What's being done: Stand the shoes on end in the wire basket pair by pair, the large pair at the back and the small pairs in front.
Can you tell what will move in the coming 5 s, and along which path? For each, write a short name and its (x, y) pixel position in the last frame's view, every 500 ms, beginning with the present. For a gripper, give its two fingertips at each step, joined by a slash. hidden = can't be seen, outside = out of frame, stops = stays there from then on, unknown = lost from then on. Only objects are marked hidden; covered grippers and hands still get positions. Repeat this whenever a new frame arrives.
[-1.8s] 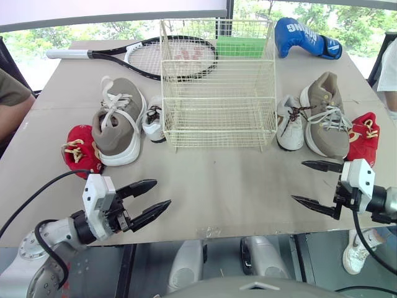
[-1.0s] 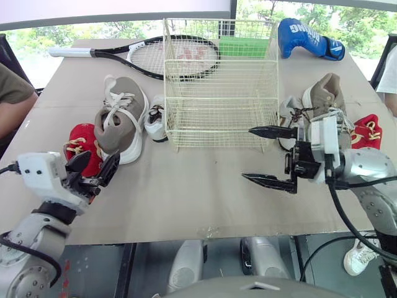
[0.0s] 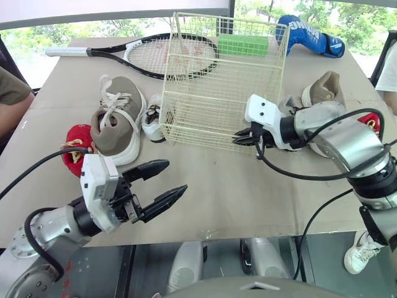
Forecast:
cream wire basket: (222, 85) (221, 94) (203, 101) (207, 101) (211, 101) (214, 100) (217, 100) (220, 99) (212, 99) (212, 99) (207, 101)
large taupe sneaker: (118, 121) (115, 122) (111, 124) (115, 123) (118, 121) (122, 119) (123, 113) (82, 51) (217, 41) (251, 79) (217, 47)
left gripper: (169, 162)/(187, 186) (171, 165)/(189, 189) (165, 171)/(184, 193) (133, 165)/(157, 178) (102, 159)/(130, 162) (89, 144)/(118, 142) (101, 128)/(120, 126) (63, 82)/(76, 79) (148, 45)/(157, 64) (192, 60)/(189, 81) (151, 88)/(159, 102)
right gripper: (234, 134)/(233, 142) (236, 147)/(234, 154) (225, 151)/(225, 157) (235, 145)/(234, 164) (245, 138)/(242, 170) (250, 136)/(246, 177) (250, 138)/(244, 182) (252, 97)/(241, 139) (298, 22)/(289, 27) (244, 48)/(244, 83) (224, 22)/(221, 37)

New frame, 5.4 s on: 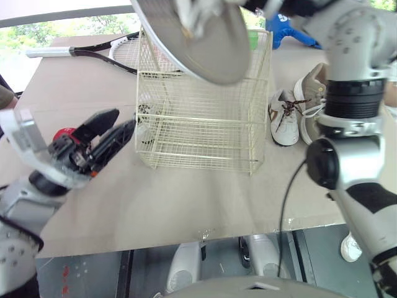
large taupe sneaker: (189, 22) (176, 18) (172, 13) (166, 21) (154, 39) (150, 43) (148, 42) (157, 34) (166, 26) (175, 19) (171, 26)
left gripper: (118, 110)/(135, 119) (112, 128)/(132, 138) (109, 136)/(130, 146) (106, 142)/(128, 150) (110, 142)/(132, 151) (116, 144)/(137, 154) (122, 147)/(141, 156) (123, 148)/(144, 158) (124, 149)/(146, 160) (126, 150)/(148, 162) (126, 151)/(147, 163)
right gripper: (208, 0)/(202, 0) (190, 0)/(184, 0) (179, 0)/(172, 0) (169, 4)/(160, 10) (187, 7)/(164, 43) (186, 11)/(166, 56) (179, 15)/(167, 62) (184, 10)/(174, 41) (189, 5)/(180, 21) (194, 0)/(186, 0) (191, 8)/(183, 12)

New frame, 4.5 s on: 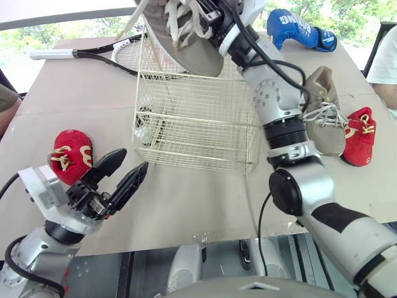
large taupe sneaker: (175, 19) (171, 26) (167, 33) (161, 46) (172, 54) stops
large taupe sneaker: (321, 112) (315, 113) (309, 113) (315, 115) (319, 114) (319, 114) (317, 114) (316, 114) (320, 114) stops
small white shoe: hidden hidden (276, 120) hidden (283, 122) stops
left gripper: (126, 150)/(148, 162) (126, 151)/(147, 163) (125, 153)/(147, 164) (125, 151)/(147, 163) (128, 151)/(149, 164) (128, 151)/(149, 163) (127, 150)/(148, 162) (127, 150)/(148, 161) (135, 146)/(156, 160) (178, 135)/(196, 160) (211, 126)/(227, 158)
right gripper: (194, 0)/(186, 0) (191, 8)/(183, 12) (188, 17)/(179, 24) (188, 49)/(174, 63) (181, 24)/(157, 56) (180, 24)/(159, 52) (181, 35)/(168, 52) (183, 47)/(176, 52) (204, 50)/(185, 64) (277, 85)/(264, 94) (327, 112)/(322, 117)

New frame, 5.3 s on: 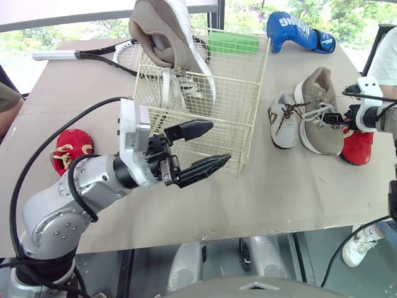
cream wire basket: (198, 101) (198, 101) (199, 100) (199, 100) (199, 101) (198, 103) (197, 102) (198, 102) (203, 102) stops
large taupe sneaker: (174, 53) (176, 53) (176, 52) (176, 52) (175, 52) (175, 54) (172, 55) (174, 55) (181, 54) (182, 53) (184, 52)
large taupe sneaker: (319, 112) (321, 117) (330, 52) (290, 13) (243, 10) (222, 34) (228, 53) (230, 54) (236, 53) (237, 53) (239, 53)
small white shoe: (143, 118) (143, 118) (143, 118) (143, 118) (143, 118) (143, 118) (143, 118) (143, 118) (148, 116) (150, 115) (144, 106)
left gripper: (213, 124)/(231, 155) (231, 128)/(246, 162) (225, 114)/(241, 141) (198, 109)/(216, 131) (170, 119)/(186, 142) (160, 113)/(177, 136) (162, 111)/(179, 133) (174, 124)/(189, 147) (102, 122)/(125, 124) (131, 128)/(146, 136) (136, 121)/(144, 125)
right gripper: (323, 115)/(321, 122) (336, 116)/(334, 121) (346, 55)/(343, 61) (308, 13)/(305, 19) (264, 11)/(255, 20) (266, 39)/(240, 57) (265, 75)/(241, 94) (289, 101)/(264, 125) (265, 131)/(258, 179) (255, 127)/(245, 180) (249, 121)/(233, 170)

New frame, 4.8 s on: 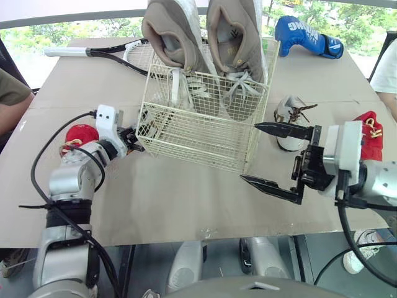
cream wire basket: (205, 102) (209, 100) (205, 101) (202, 101) (198, 102) (196, 103) (195, 103) (197, 102) (200, 107) (199, 106) (197, 102)
large taupe sneaker: (182, 53) (187, 52) (182, 52) (178, 52) (173, 53) (169, 54) (169, 54) (173, 54) (177, 60) (178, 58) (177, 55)
large taupe sneaker: (238, 53) (242, 53) (237, 53) (233, 53) (228, 53) (225, 53) (224, 53) (227, 54) (228, 58) (227, 57) (227, 55)
small white shoe: (151, 115) (133, 92) (162, 105) (192, 119) (221, 132) (223, 125) (189, 77) (155, 48) (145, 51) (148, 55) (156, 76)
small white shoe: (290, 124) (292, 124) (290, 123) (288, 122) (286, 121) (283, 120) (282, 120) (283, 121) stops
left gripper: (141, 127)/(151, 137) (127, 110)/(135, 108) (151, 112)/(155, 115) (174, 114)/(175, 122) (198, 115)/(195, 129) (197, 83)/(197, 114) (153, 88)/(161, 111) (118, 117)/(132, 126) (111, 125)/(128, 134) (112, 128)/(130, 136) (113, 129)/(131, 137)
right gripper: (254, 125)/(240, 176) (242, 115)/(223, 163) (235, 114)/(222, 154) (228, 113)/(221, 146) (222, 112)/(220, 137) (223, 107)/(220, 119) (199, 62)/(194, 74) (169, 44)/(164, 54) (159, 55)/(155, 65) (162, 59)/(157, 68) (167, 81)/(151, 99)

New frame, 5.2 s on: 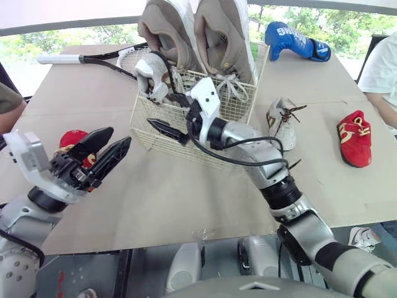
cream wire basket: (197, 102) (199, 100) (195, 102) (199, 99) (202, 98) (201, 100) (199, 101) (197, 102) (196, 102) (198, 97) (209, 83)
large taupe sneaker: (177, 55) (177, 51) (172, 52) (176, 48) (180, 47) (177, 49) (174, 50) (172, 52) (170, 52) (171, 49) (179, 39)
large taupe sneaker: (226, 55) (228, 53) (223, 52) (228, 51) (231, 50) (227, 51) (223, 51) (223, 53) (223, 54) (224, 50) (230, 39)
small white shoe: (161, 89) (160, 86) (155, 87) (159, 84) (163, 83) (161, 84) (160, 85) (160, 86) (159, 87) (161, 85) (174, 78)
small white shoe: (282, 124) (285, 122) (283, 121) (288, 121) (292, 128) (263, 100) (235, 71) (228, 91) (227, 104) (229, 100) (243, 87)
left gripper: (113, 129)/(131, 137) (170, 131)/(183, 151) (211, 142)/(221, 170) (213, 148)/(222, 184) (210, 153)/(220, 188) (196, 143)/(207, 174) (182, 133)/(195, 161) (180, 131)/(193, 159) (182, 136)/(192, 165) (182, 148)/(187, 178) (181, 146)/(187, 176)
right gripper: (169, 96)/(146, 120) (237, 91)/(220, 121) (310, 107)/(285, 117) (283, 119)/(282, 123) (293, 123)/(292, 129) (268, 105)/(264, 110) (242, 87)/(237, 91) (242, 96)/(223, 116) (248, 127)/(230, 149) (232, 170)/(231, 175) (250, 135)/(247, 139)

